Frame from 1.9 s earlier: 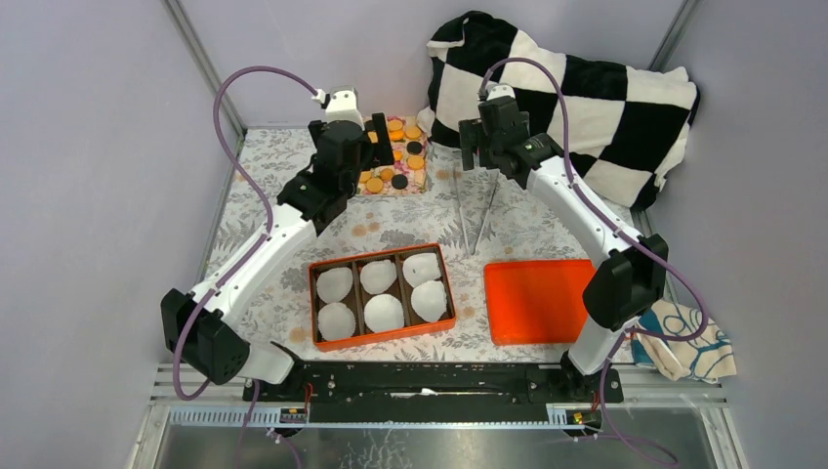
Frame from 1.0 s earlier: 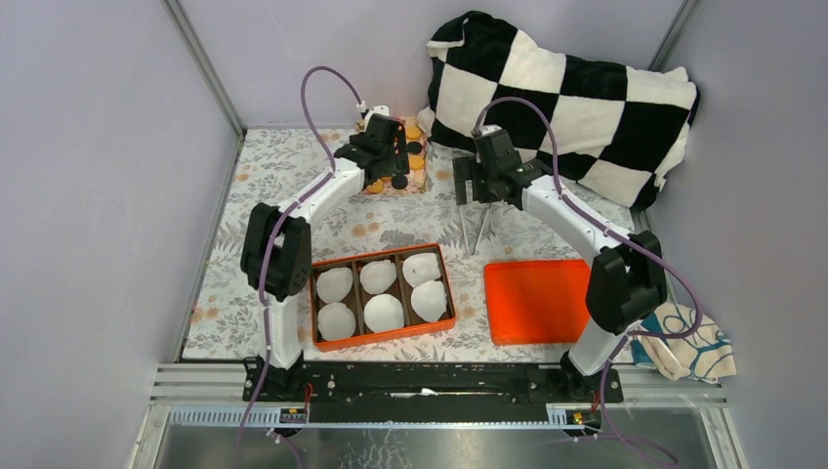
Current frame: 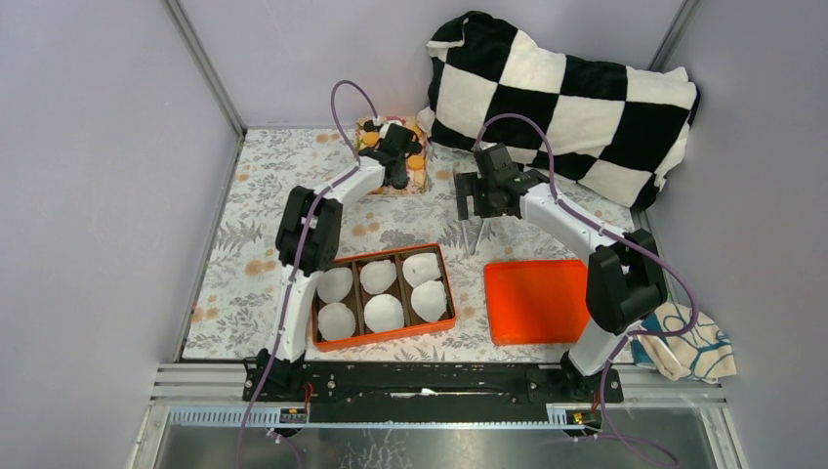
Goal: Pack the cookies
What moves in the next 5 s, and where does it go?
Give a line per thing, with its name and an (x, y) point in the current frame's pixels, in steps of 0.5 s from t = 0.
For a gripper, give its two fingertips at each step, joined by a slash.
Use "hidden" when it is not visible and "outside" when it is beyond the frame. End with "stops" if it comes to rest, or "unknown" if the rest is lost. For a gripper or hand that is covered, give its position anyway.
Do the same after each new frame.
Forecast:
floral cookie tray: (392, 155) (392, 155) (390, 165) (397, 188) (397, 200) stops
metal tongs: (474, 211) (474, 211) (474, 211) (474, 211) (474, 211) (474, 211) (476, 211) (483, 201) (477, 185) (445, 189) (427, 204)
round orange cookie: (370, 136) (370, 136) (368, 145) (373, 173) (373, 180) (373, 181) (373, 181) (373, 181) (373, 181) hidden hidden
round orange cookie: (415, 162) (415, 162) (414, 170) hidden hidden (423, 209) (423, 209) (423, 209) (423, 209) (423, 209) hidden
robot's left gripper: (389, 179)/(389, 179) (383, 187)/(383, 187) (387, 203)/(387, 203) (416, 227)/(416, 227) (407, 240)/(407, 240) (409, 226)/(409, 226) (406, 227)/(406, 227) (412, 211)/(412, 211) (413, 202)/(413, 202) (386, 197)/(388, 197) (376, 199)/(378, 199)
robot's right gripper: (462, 214)/(496, 211) (462, 214)/(496, 211) (464, 214)/(498, 211) (468, 230)/(502, 228) (462, 240)/(494, 238) (457, 227)/(488, 226) (468, 228)/(481, 227) (475, 216)/(489, 215) (471, 205)/(488, 203) (441, 207)/(455, 203) (417, 222)/(430, 217)

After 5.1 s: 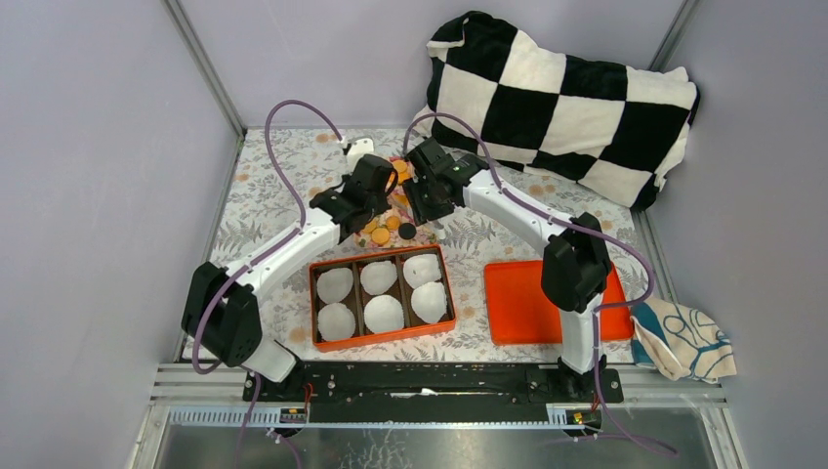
metal tongs: (424, 207) (426, 211) (424, 209) (421, 201) (417, 205) (405, 196) (409, 206) (414, 202) (429, 205) (420, 211) (412, 203)
robot's left gripper: (374, 198)/(376, 198) (372, 199)/(374, 198) (365, 197)/(367, 196) (354, 199)/(356, 199) (355, 200)/(357, 199) (355, 201)/(357, 200) (356, 201)/(358, 201) stops
robot's right gripper: (418, 223)/(430, 218) (421, 225)/(434, 220) (421, 224)/(433, 220) (423, 217)/(435, 212) (420, 220)/(431, 215) (404, 213)/(415, 208) (405, 219)/(416, 215) (415, 218)/(426, 213) (433, 223)/(445, 218) (424, 222)/(435, 217) (417, 214)/(428, 209)

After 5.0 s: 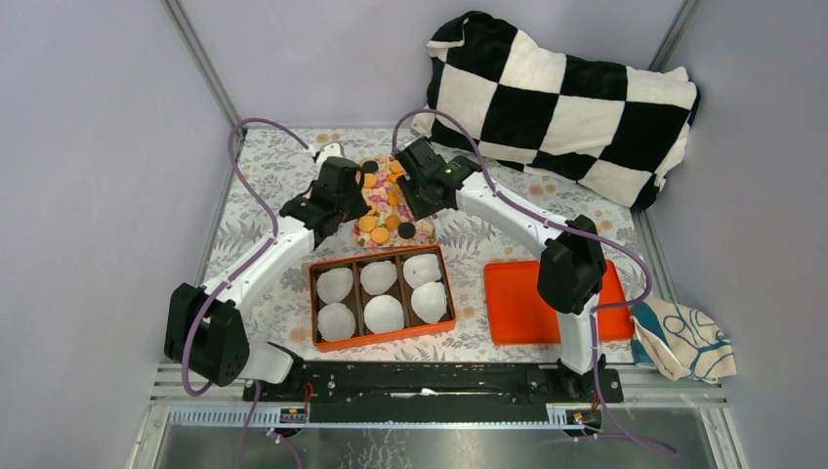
metal tongs: (413, 205) (402, 182) (395, 195) (392, 199) (392, 202) (389, 203) (393, 187) (410, 189) (436, 248) (453, 288) (452, 284)
round orange cookie: (369, 180) (369, 180) (369, 180) (367, 179) (367, 178) (367, 178) (379, 174) (394, 172) (417, 230) (431, 269) (430, 269)
robot's right gripper: (417, 214)/(427, 209) (408, 197)/(419, 192) (398, 212)/(408, 207) (392, 213)/(401, 208) (391, 213)/(404, 207) (388, 215)/(401, 209) (398, 203)/(410, 197) (418, 200)/(431, 193) (451, 281)/(464, 273) (458, 298)/(471, 290) (454, 291)/(470, 282)

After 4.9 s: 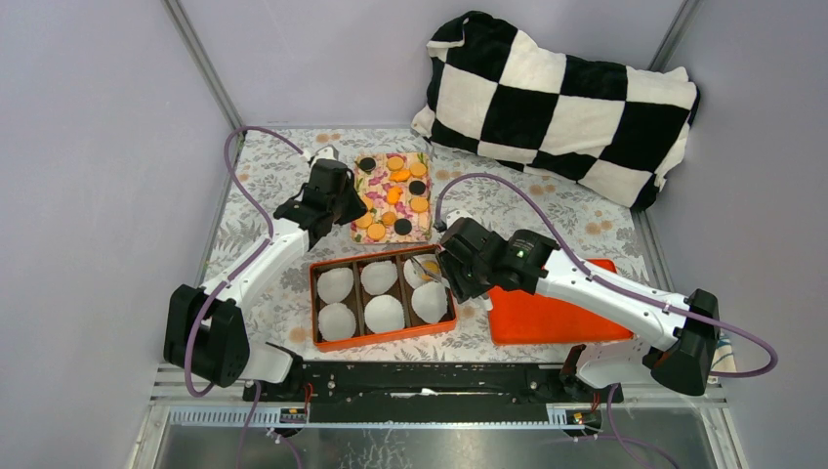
metal tongs: (453, 285) (441, 269) (421, 235) (428, 217) (429, 219) (426, 223) (424, 224) (426, 217) (419, 247) (410, 289) (412, 288)
round orange cookie: (419, 205) (419, 205) hidden (419, 205) (419, 205) (416, 203) (412, 202) (410, 196) (394, 229) (378, 274) (384, 270)
robot's right gripper: (454, 291)/(470, 282) (448, 273)/(462, 266) (419, 249)/(431, 241) (442, 232)/(454, 227) (437, 235)/(448, 230) (434, 240)/(448, 233) (428, 244)/(442, 237) (428, 236)/(441, 230) (416, 258)/(428, 248) (417, 298)/(427, 288) (419, 295)/(430, 284)

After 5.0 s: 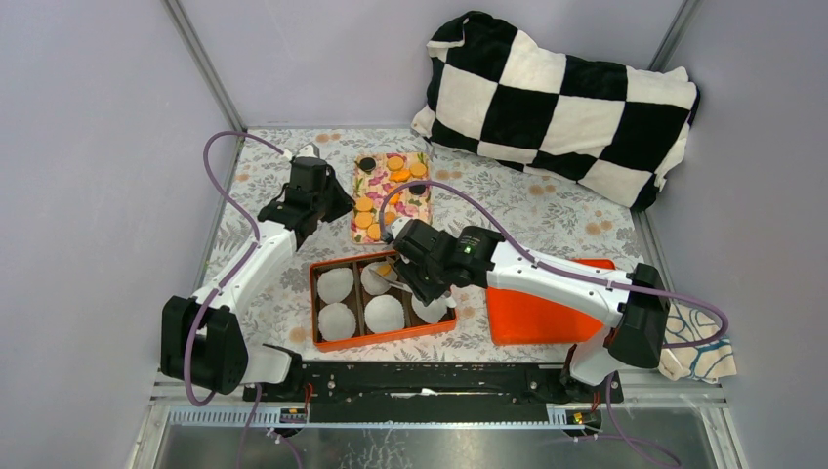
metal tongs: (413, 288) (406, 281) (395, 246) (388, 219) (389, 222) (387, 218) (387, 216) (395, 202) (372, 247) (370, 277) (367, 288)
round orange cookie: (365, 203) (365, 203) (365, 203) (365, 203) (364, 201) (365, 202) (365, 202) (377, 186) (340, 237) (339, 267) (338, 278)
robot's left gripper: (350, 203)/(353, 201) (352, 202)/(355, 200) (348, 194)/(351, 192) (347, 196)/(350, 194) (346, 196)/(349, 194) (346, 196)/(350, 194) (347, 197)/(350, 196) (329, 194)/(332, 191) (297, 176)/(299, 173) (302, 179)/(304, 177) (305, 180)/(308, 177)
robot's right gripper: (419, 295)/(430, 284) (415, 291)/(428, 278) (408, 255)/(421, 245) (396, 226)/(408, 217) (390, 236)/(403, 227) (387, 229)/(400, 221) (391, 228)/(403, 221) (400, 216)/(412, 208) (387, 260)/(398, 248) (383, 295)/(392, 283) (378, 295)/(387, 284)

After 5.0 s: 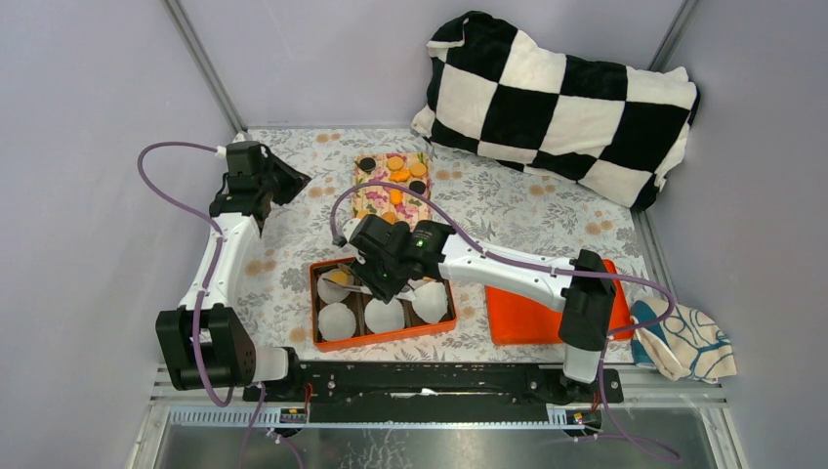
metal tongs: (366, 288) (362, 282) (384, 225) (387, 215) (387, 225) (386, 221) (363, 266) (374, 305) (374, 308) (365, 300) (392, 226)
round orange cookie: (364, 220) hidden (364, 220) (364, 219) (364, 216) (365, 207) (335, 256) (340, 304) (342, 306) (340, 315) (340, 316)
robot's right gripper: (378, 295)/(387, 283) (373, 290)/(385, 276) (391, 240)/(405, 227) (395, 238)/(409, 227) (392, 240)/(403, 231) (394, 233)/(404, 226) (383, 261)/(392, 251) (385, 314)/(391, 303) (383, 318)/(390, 305) (377, 314)/(386, 299) (394, 237)/(405, 227)

